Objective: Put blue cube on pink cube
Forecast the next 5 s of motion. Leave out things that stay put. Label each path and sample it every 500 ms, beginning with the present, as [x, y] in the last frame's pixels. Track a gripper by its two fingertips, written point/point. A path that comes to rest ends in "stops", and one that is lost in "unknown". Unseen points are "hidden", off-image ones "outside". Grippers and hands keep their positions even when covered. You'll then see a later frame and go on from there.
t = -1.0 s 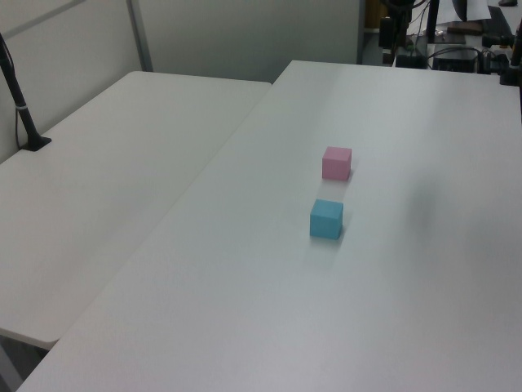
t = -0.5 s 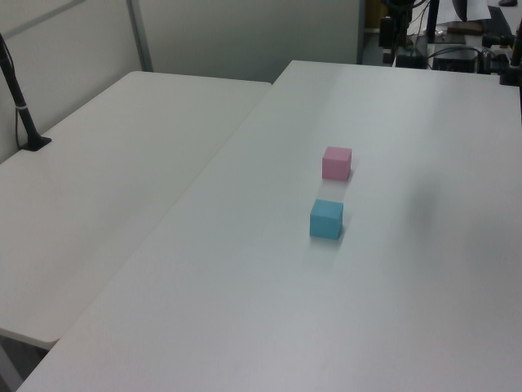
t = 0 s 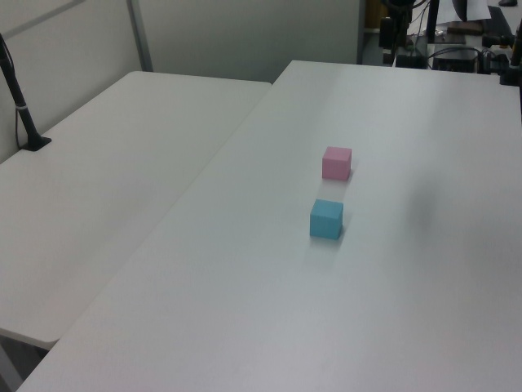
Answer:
blue cube: [326, 220] [326, 220] [326, 220] [326, 220] [326, 220] [326, 220] [326, 220] [326, 219] [334, 169] [350, 125] [365, 90]
gripper: [400, 47]/[388, 64] [399, 52]/[388, 68] [395, 64]/[386, 82] [369, 92]/[358, 111] [349, 125]/[337, 144] [330, 175]/[319, 198] [330, 195]/[320, 219] [330, 212]/[325, 228] [328, 170]/[323, 186] [357, 117]/[353, 130] [369, 86]/[366, 97]

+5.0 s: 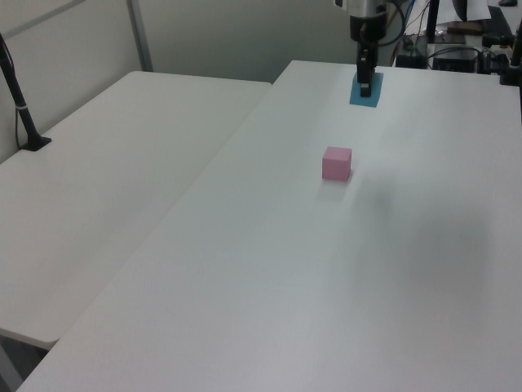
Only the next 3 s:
blue cube: [366, 89] [343, 114] [342, 136] [340, 139] stops
gripper: [370, 87]/[366, 98] [346, 107]/[341, 119] [346, 130]/[342, 142] [345, 132]/[338, 151] [350, 109]/[341, 128] [380, 65]/[371, 81] [399, 53]/[391, 68]

